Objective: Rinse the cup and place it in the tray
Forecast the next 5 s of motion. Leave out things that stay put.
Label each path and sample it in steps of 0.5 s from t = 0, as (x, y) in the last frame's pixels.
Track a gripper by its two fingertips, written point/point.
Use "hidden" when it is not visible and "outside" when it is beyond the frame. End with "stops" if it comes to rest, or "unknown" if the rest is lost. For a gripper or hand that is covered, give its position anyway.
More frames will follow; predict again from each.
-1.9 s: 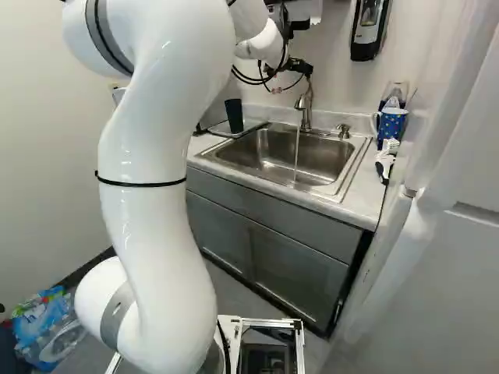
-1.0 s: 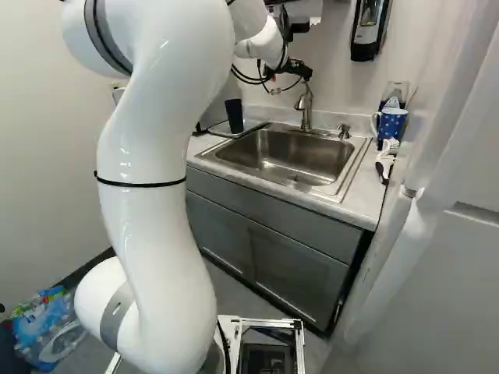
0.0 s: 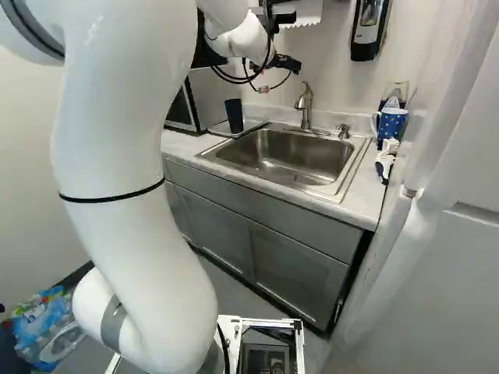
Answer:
black robot gripper: (263, 72)/(297, 73) (251, 80)/(287, 82) (246, 92)/(282, 96) (243, 105)/(280, 111) (248, 121)/(286, 125) (252, 124)/(291, 129) stops

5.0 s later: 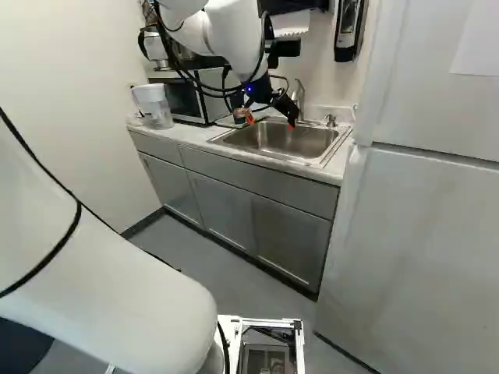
black robot gripper: (252, 124)/(291, 129) (252, 124)/(291, 129) (252, 124)/(291, 129) (252, 124)/(291, 129) (250, 127)/(289, 132) (247, 132)/(285, 137) (242, 140)/(279, 145) (235, 149)/(272, 154) (227, 158)/(264, 163) (221, 166)/(257, 171) (217, 172)/(252, 177)

